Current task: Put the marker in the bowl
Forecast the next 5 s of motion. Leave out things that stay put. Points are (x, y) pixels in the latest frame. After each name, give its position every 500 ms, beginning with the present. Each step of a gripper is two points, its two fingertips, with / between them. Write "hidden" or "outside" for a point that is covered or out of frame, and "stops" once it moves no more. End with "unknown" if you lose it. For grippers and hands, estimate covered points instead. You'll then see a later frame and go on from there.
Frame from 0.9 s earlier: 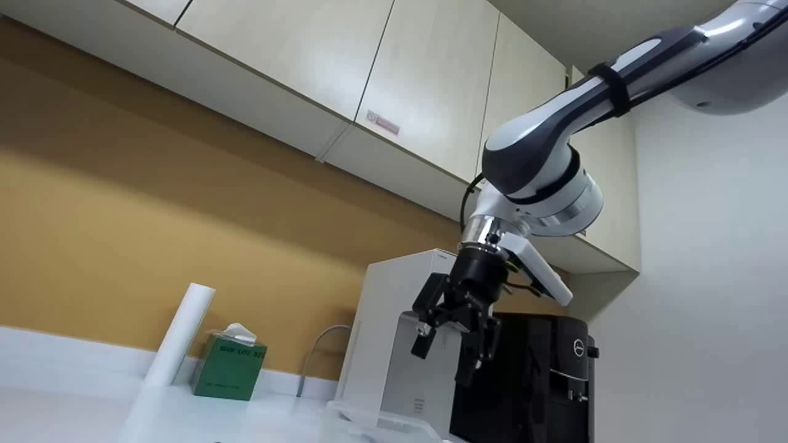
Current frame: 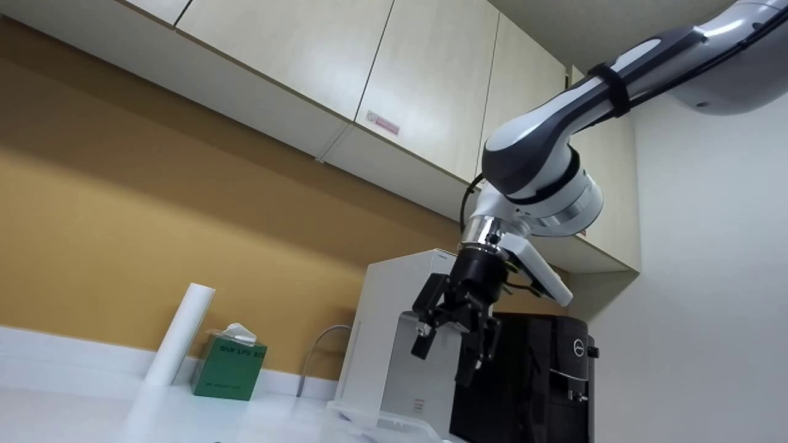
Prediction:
gripper: (460, 382)/(421, 357) (454, 389)/(415, 367) (424, 404)/(380, 395) (360, 406)/(306, 402) (340, 406)/(283, 401) (299, 415)/(235, 415) (284, 425)/(213, 431) (278, 436)/outside outside outside outside

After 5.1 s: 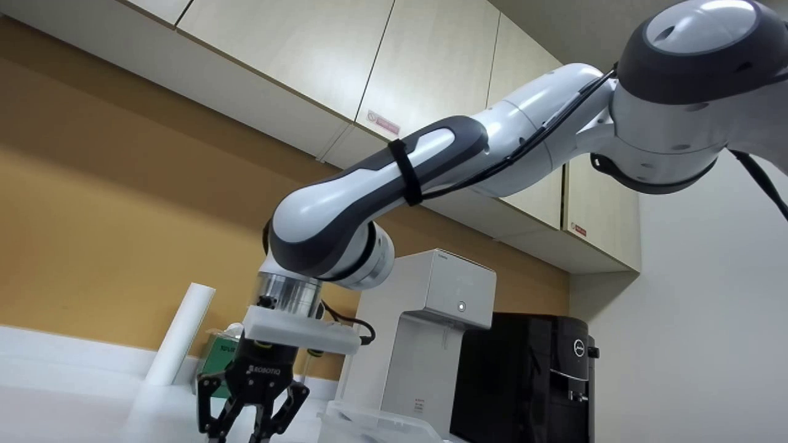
grey marker with blue cap: hidden hidden hidden (304, 332) (314, 354) (323, 371) (329, 375) (355, 373) (357, 382) (360, 392) (367, 405)
gripper: outside outside (247, 384)/(232, 382) (310, 332)/(298, 330) (330, 352)/(319, 349) (332, 378)/(320, 375) (330, 381)/(319, 377) (358, 375)/(348, 373) (356, 381)/(347, 379) (366, 396)/(356, 395) (378, 417)/(369, 416)

